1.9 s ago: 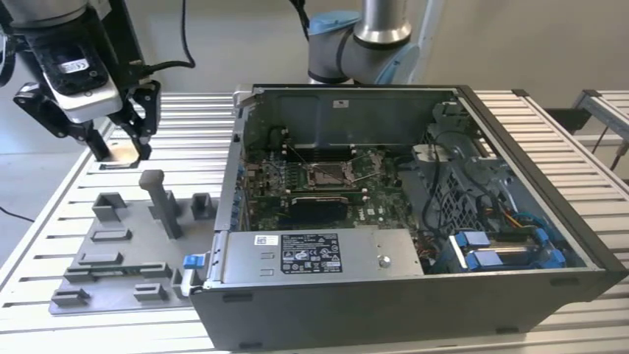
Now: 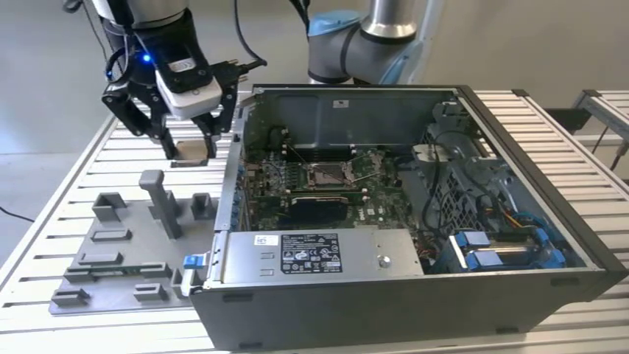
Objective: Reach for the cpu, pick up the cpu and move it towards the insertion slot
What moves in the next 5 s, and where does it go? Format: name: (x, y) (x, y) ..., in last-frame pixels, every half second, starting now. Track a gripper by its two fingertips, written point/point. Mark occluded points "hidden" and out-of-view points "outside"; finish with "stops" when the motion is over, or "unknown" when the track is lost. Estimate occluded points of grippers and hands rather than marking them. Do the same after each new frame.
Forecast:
square CPU chip: (190, 152) (207, 152) (224, 151) (241, 150) (258, 150) (275, 149) (292, 149) (308, 148) (325, 148) (334, 147) (342, 147)
black two-finger gripper: (172, 156)/(211, 154) (189, 156)/(228, 154) (206, 155)/(245, 154) (223, 155)/(262, 154) (239, 154)/(279, 154) (256, 155)/(295, 155) (273, 155)/(312, 155) (289, 155)/(329, 155) (306, 155)/(346, 155) (315, 154)/(354, 153) (324, 153)/(362, 151)

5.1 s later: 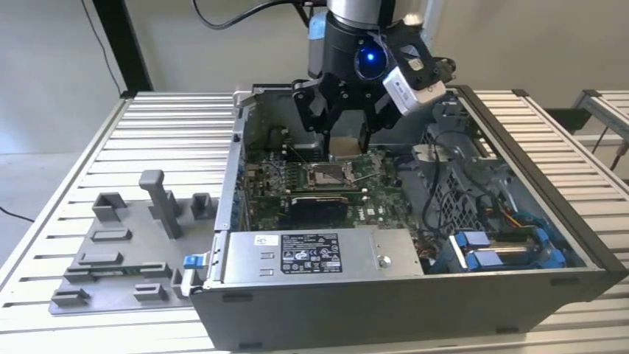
square CPU chip: (344, 147) (344, 146) (343, 144) (342, 141) (341, 138) (341, 135) (340, 133) (339, 130) stops
black two-finger gripper: (325, 152)/(364, 150) (325, 152)/(364, 150) (325, 150)/(363, 148) (323, 147)/(362, 145) (323, 144)/(360, 142) (323, 141)/(359, 139) (323, 138)/(358, 136) (322, 135)/(357, 134) stops

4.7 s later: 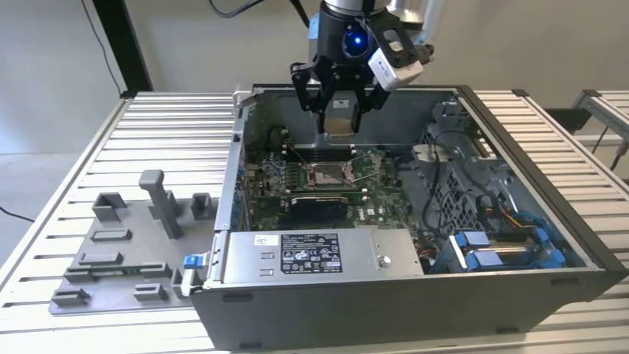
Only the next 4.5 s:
square CPU chip: (338, 127) (337, 125) (337, 125) (337, 124) (336, 121) (335, 117) (334, 115) (334, 111) stops
black two-finger gripper: (321, 132)/(356, 131) (321, 130)/(354, 129) (320, 129)/(354, 128) (320, 129)/(354, 128) (319, 125)/(352, 124) (318, 121)/(351, 121) (318, 119)/(350, 118) (317, 115)/(349, 115) (317, 112)/(349, 111) (320, 110)/(350, 110)

